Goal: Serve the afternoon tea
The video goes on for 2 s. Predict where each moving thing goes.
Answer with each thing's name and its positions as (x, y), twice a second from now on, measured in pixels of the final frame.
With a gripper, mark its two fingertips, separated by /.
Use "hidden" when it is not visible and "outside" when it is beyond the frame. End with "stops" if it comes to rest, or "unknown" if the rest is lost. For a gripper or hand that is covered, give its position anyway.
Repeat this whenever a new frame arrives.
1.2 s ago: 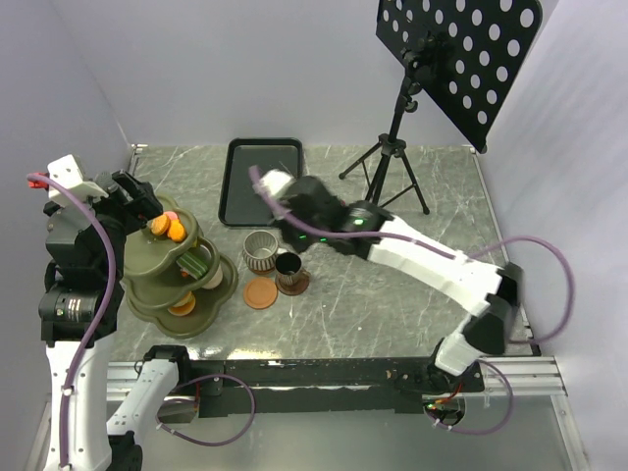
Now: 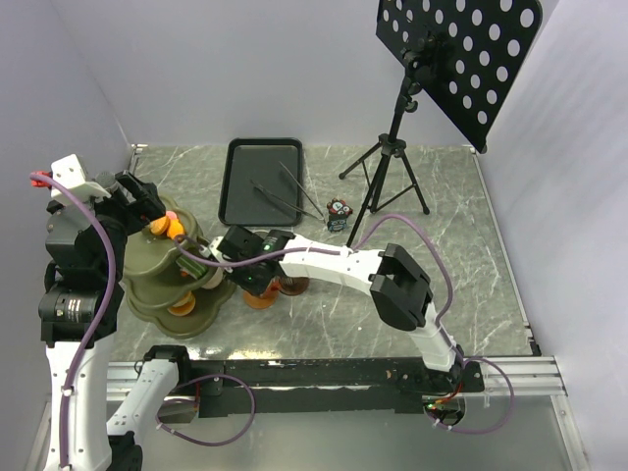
robot's left gripper: (111, 201)/(152, 184) (111, 201)/(152, 184) (111, 201)/(152, 184) (111, 200)/(152, 183) (94, 201)/(133, 178)
robot's right gripper: (253, 292)/(253, 292) (251, 295)/(253, 292) (254, 303)/(265, 283) (276, 247)/(299, 232) (363, 207)/(392, 209)

